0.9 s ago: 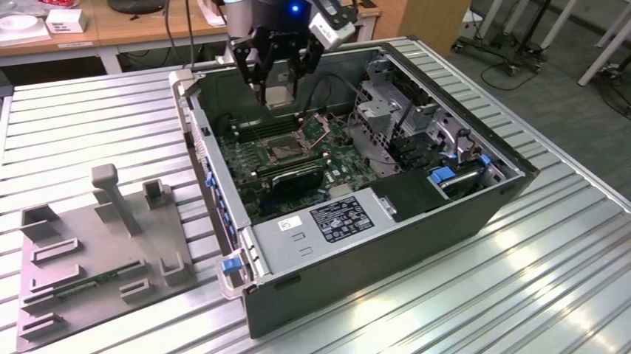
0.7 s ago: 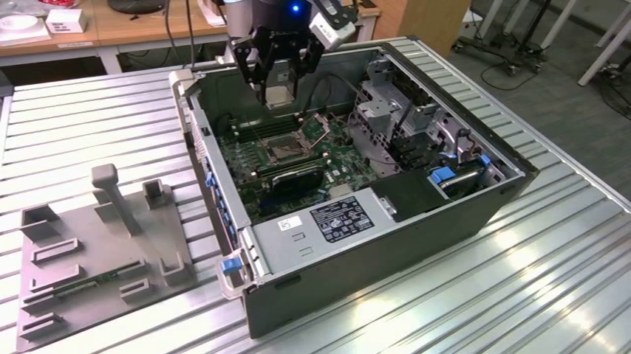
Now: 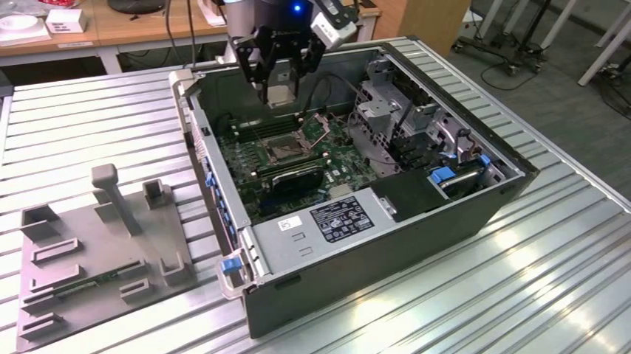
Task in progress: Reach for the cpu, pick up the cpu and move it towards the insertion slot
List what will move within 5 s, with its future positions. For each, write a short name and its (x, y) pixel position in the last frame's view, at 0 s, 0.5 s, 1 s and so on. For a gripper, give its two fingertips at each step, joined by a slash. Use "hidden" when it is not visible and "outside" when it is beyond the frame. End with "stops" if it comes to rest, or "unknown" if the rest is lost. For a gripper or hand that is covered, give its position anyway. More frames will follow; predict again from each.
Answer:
black robot gripper: (265, 103)/(296, 96) (266, 102)/(296, 95) (267, 100)/(297, 94) (268, 98)/(298, 92) (269, 96)/(298, 90) (269, 94)/(298, 88) stops

